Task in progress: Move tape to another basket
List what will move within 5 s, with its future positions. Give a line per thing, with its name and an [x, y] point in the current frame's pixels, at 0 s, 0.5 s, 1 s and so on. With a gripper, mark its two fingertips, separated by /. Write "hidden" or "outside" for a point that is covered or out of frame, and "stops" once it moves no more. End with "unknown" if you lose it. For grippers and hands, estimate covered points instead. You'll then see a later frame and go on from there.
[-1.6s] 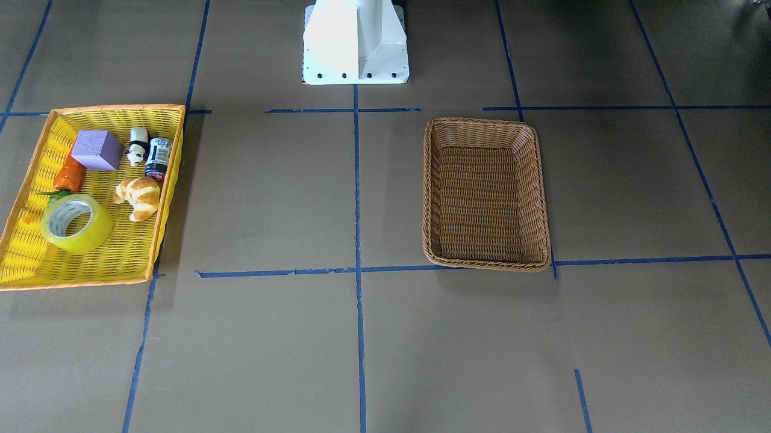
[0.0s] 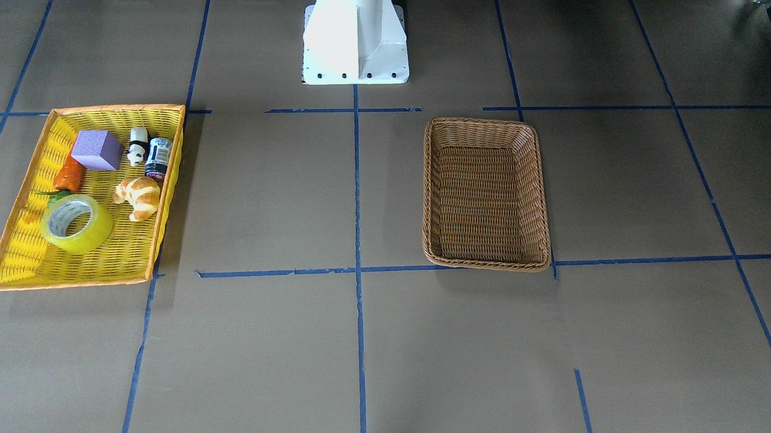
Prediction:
yellow tape roll: [77, 224] [77, 224] [77, 224] [77, 224] [77, 224] [78, 224] [80, 226] [108, 206] [141, 181] [180, 144] [222, 97]
robot's left gripper: outside outside outside outside outside outside outside outside outside/[765, 137] [683, 151]/[635, 137] [508, 112]/[468, 90]
robot's right gripper: outside outside outside [40, 215]/outside [56, 225]/[7, 244] [54, 236]/[11, 254] [45, 244]/[34, 249] [60, 239]/[50, 243] [103, 201]/[93, 204] [176, 158]/[168, 161] [232, 119]/[226, 123]

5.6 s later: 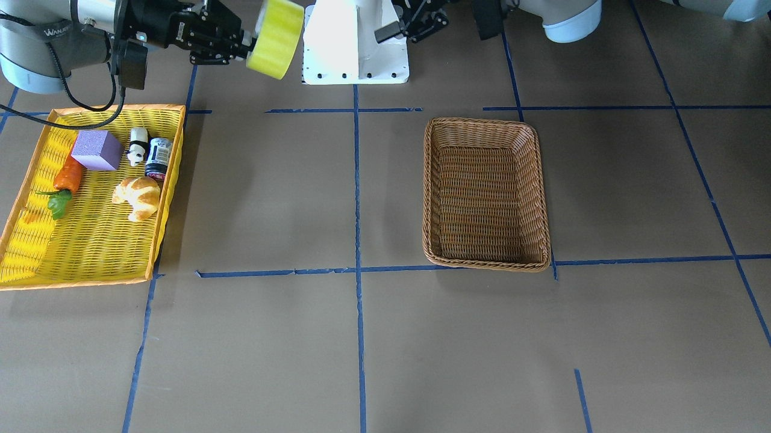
yellow tape roll: [276, 37] [292, 15] [302, 0] hidden hidden hidden hidden hidden [381, 65] [409, 101] [454, 158]
robot's left gripper: [370, 41]/outside outside outside outside outside outside outside outside [347, 1]/[347, 0] [390, 105]/[390, 105] [437, 164]/[437, 164]
robot's right gripper: [259, 56]/[255, 63] [278, 7]/[276, 15] outside outside outside outside outside outside/[289, 8] [234, 21]/[235, 57] [174, 96]/[163, 120] [126, 152]/[105, 165]

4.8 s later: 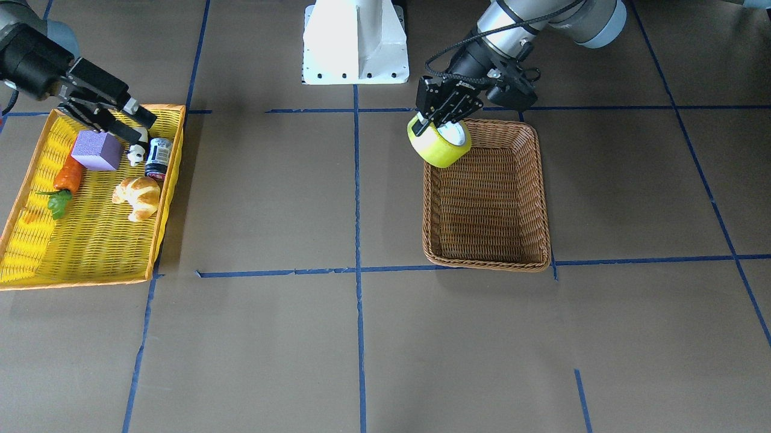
yellow tape roll: [438, 140] [477, 184] [483, 193] [483, 196] stops
robot's left gripper: [418, 141]/[418, 141] [456, 192]/[456, 192] [464, 211]/[464, 211] [464, 210]/[463, 210] [467, 208]/[464, 209] [473, 195]/[454, 199] [533, 176]/[487, 175] [682, 185]/[629, 175] outside outside outside
robot's right gripper: [143, 133]/[126, 149] [120, 161]/[96, 172] [128, 163]/[103, 174] [137, 165]/[111, 175] [141, 167]/[115, 177] [135, 169]/[109, 179] [75, 184]/[40, 193] outside outside outside outside

